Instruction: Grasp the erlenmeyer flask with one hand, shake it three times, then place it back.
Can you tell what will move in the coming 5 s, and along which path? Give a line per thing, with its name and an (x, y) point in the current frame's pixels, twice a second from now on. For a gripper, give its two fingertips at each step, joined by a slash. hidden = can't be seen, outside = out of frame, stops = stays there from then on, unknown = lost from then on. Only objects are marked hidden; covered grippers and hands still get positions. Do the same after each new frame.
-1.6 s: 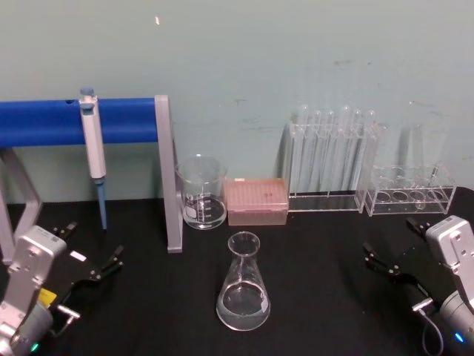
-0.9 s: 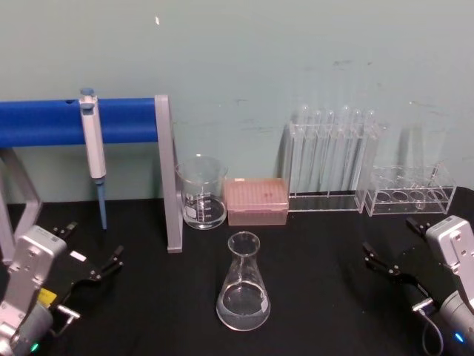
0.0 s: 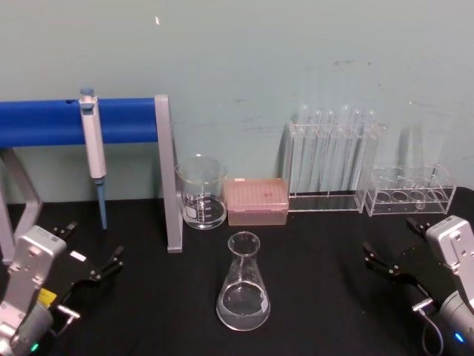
right gripper: (364, 245)/(408, 220) (363, 255)/(404, 229) (357, 270)/(396, 241) (332, 292)/(366, 258) (305, 295)/(336, 257) (281, 289)/(309, 250) (260, 283)/(284, 242) (243, 282)/(267, 238) (231, 278)/(255, 234) (227, 274)/(251, 231) (226, 271)/(250, 229)

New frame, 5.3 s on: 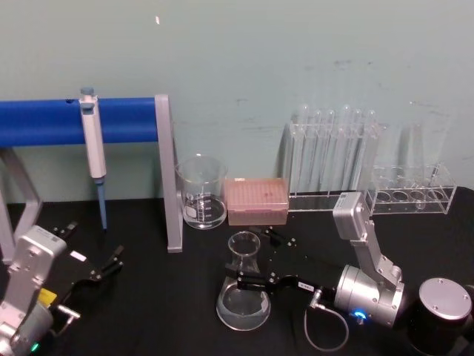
glass erlenmeyer flask: (244, 286) (244, 286) (244, 286) (244, 285) (243, 283) (242, 276) (249, 258) (259, 242) (259, 243) (240, 262) (225, 276)
right gripper: (226, 271)/(250, 229) (226, 271)/(250, 229) (229, 264)/(245, 238) (230, 263)/(244, 241) (230, 261)/(245, 239) (232, 252)/(248, 230) (240, 233)/(257, 212) (251, 215)/(268, 197) (250, 217)/(267, 199) (229, 237)/(245, 216) (214, 254)/(230, 229)

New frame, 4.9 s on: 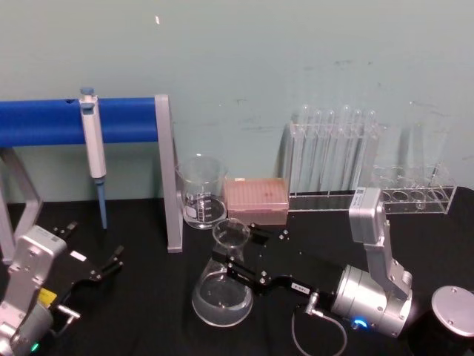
glass erlenmeyer flask: (224, 277) (230, 271) (276, 251) (323, 231) (311, 235) (284, 245) (267, 251) (263, 251) (260, 251) (303, 233) (310, 232)
right gripper: (213, 255)/(228, 230) (220, 248)/(237, 224) (269, 225)/(288, 206) (319, 203)/(339, 188) (306, 208)/(326, 192) (278, 219)/(297, 201) (260, 226)/(278, 206) (256, 226)/(274, 205) (252, 226)/(270, 205) (298, 205)/(317, 189) (306, 204)/(325, 188)

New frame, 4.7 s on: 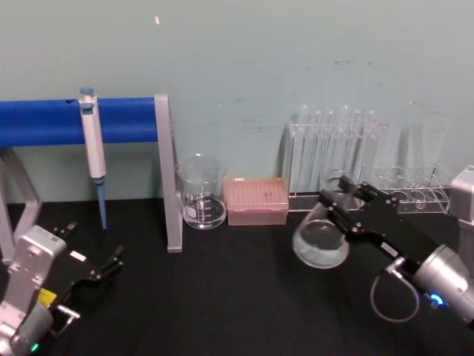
glass erlenmeyer flask: (325, 224) (300, 238) (275, 251) (253, 267) (251, 269) (254, 269) (259, 276) (259, 285) (259, 289) stops
right gripper: (321, 195)/(341, 181) (295, 210)/(314, 193) (269, 225)/(287, 206) (244, 243)/(262, 221) (241, 244)/(259, 222) (244, 246)/(261, 224) (248, 252)/(264, 230) (246, 260)/(262, 238) (246, 264)/(261, 242) stops

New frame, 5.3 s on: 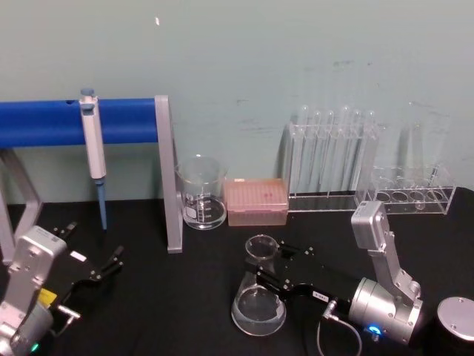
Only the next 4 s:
right gripper: (245, 266)/(261, 244) (243, 271)/(263, 240) (246, 277)/(268, 242) (248, 282)/(273, 244) (251, 288)/(278, 245) (291, 265)/(323, 233) (331, 241)/(368, 221) (334, 244)/(373, 227) (333, 245)/(373, 228)

